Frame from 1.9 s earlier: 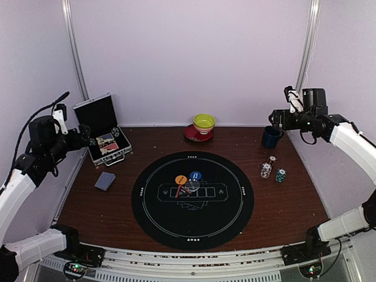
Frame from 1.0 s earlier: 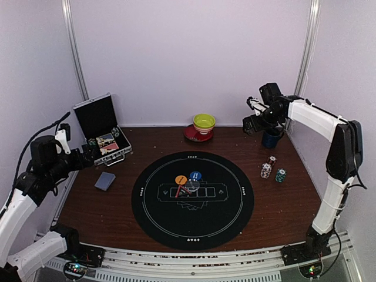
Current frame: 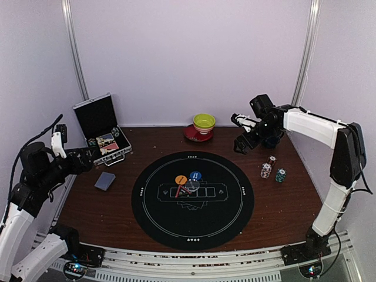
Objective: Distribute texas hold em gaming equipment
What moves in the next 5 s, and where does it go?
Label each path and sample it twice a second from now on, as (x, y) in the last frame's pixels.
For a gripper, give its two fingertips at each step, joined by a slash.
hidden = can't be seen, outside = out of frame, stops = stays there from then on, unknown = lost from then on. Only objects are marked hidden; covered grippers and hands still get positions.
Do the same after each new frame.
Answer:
robot's right gripper: (235, 150)/(249, 139) (234, 154)/(248, 141) (193, 161)/(204, 145) (188, 176)/(200, 161) (187, 182)/(199, 167) (185, 185)/(198, 170) (184, 189)/(197, 173) (186, 188)/(198, 173) (192, 153)/(207, 141) (195, 154)/(211, 146) (195, 156)/(208, 149)

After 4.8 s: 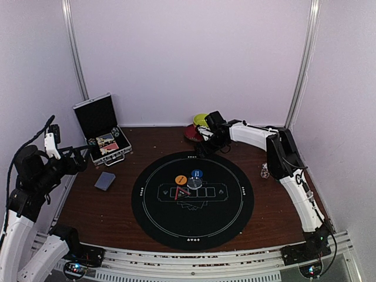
robot's right gripper: (196, 155)/(211, 148) (195, 156)/(204, 151) (198, 156)/(203, 152) (199, 155)/(200, 154) (200, 154)/(201, 153) (201, 153)/(201, 153) (201, 153)/(201, 152) (202, 150)/(203, 150) (202, 149)/(203, 148) (199, 147)/(210, 141) (198, 143)/(211, 132)

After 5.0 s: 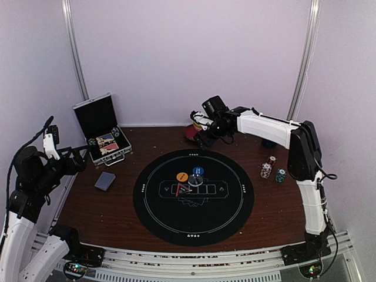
clear dealer button: (196, 180) (196, 180) (196, 180) (196, 180) (197, 179) (202, 183) (208, 197) (199, 229) (195, 236) stops
robot's right gripper: (197, 144)/(211, 133) (192, 173)/(204, 159) (191, 184)/(203, 170) (191, 183)/(201, 171) (193, 184)/(201, 175) (195, 185)/(202, 176) (201, 201)/(202, 187) (198, 233)/(194, 218) (196, 242)/(191, 228) (196, 244)/(191, 230) (197, 247)/(190, 228)

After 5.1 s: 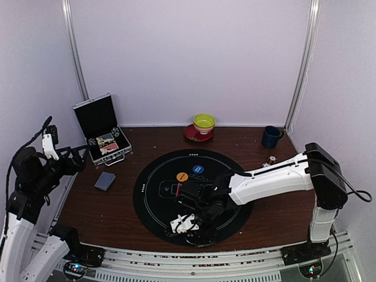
robot's right gripper: (197, 248)/(189, 225) (190, 223)/(187, 195) (190, 174)/(203, 155) (189, 164)/(204, 151) (193, 169)/(207, 159) (194, 172)/(207, 163) (194, 172)/(205, 165) (194, 172)/(202, 167) (194, 172)/(201, 167) (172, 184)/(179, 175) (147, 186)/(154, 177)

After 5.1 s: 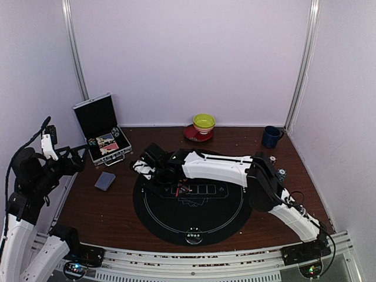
robot's left gripper: (69, 148)/(88, 146) (72, 148)/(90, 147) (92, 153)/(110, 152) (131, 162)/(150, 167) (140, 175)/(157, 185) (146, 185)/(160, 195) (143, 185)/(156, 195) (144, 187)/(154, 195) (143, 187)/(152, 194) (140, 186)/(149, 192) (136, 184)/(145, 190)
robot's right gripper: (146, 191)/(152, 181) (141, 196)/(152, 180) (176, 166)/(191, 147) (206, 161)/(222, 146) (209, 158)/(225, 143) (210, 160)/(226, 144) (210, 162)/(225, 147) stops

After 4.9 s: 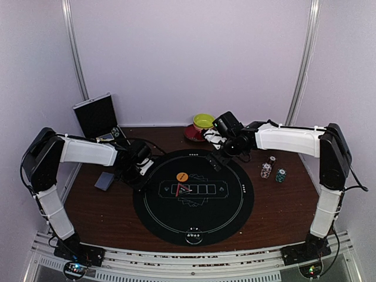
robot's left gripper: (136, 184)/(146, 191) (132, 182)/(146, 191) (123, 169)/(142, 180) (103, 148)/(126, 155) (93, 142)/(117, 144) stops
robot's right gripper: (210, 164)/(225, 148) (210, 164)/(225, 148) (207, 163)/(223, 147) (182, 164)/(198, 151) (175, 173)/(191, 161) (176, 178)/(191, 168) (176, 180)/(190, 170) (176, 180)/(187, 172) (177, 180)/(185, 174) (188, 177)/(196, 170) (219, 181)/(227, 173)

